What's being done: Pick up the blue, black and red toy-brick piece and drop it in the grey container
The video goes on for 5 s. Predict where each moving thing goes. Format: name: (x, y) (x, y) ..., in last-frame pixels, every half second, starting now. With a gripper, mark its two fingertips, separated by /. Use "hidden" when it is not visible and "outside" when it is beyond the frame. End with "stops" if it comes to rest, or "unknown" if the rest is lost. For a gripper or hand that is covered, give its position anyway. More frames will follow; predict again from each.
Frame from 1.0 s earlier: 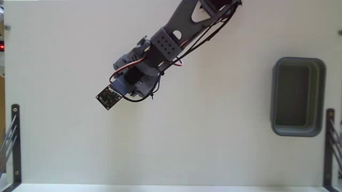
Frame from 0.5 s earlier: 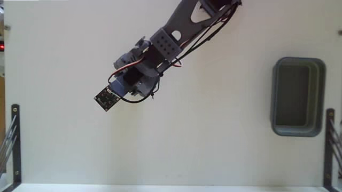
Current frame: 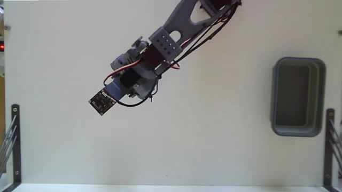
gripper: (121, 95)/(132, 87) (118, 97)/(130, 88) (117, 97)/(129, 88) (119, 99)/(131, 90) (146, 121)/(155, 109) (195, 139)/(199, 125) (249, 139)/(247, 124) (294, 124)/(288, 110) (318, 111)/(309, 98) (321, 110)/(312, 98) (322, 109)/(297, 77)

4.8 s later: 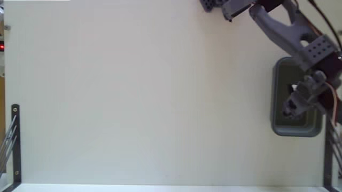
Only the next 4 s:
gripper: (321, 110)/(311, 98) (323, 108)/(291, 67) (323, 108)/(291, 67) (322, 108)/(290, 67) (314, 107)/(284, 65) (293, 107)/(270, 62) (270, 102)/(255, 56) (248, 92)/(242, 47) (236, 85)/(235, 41)

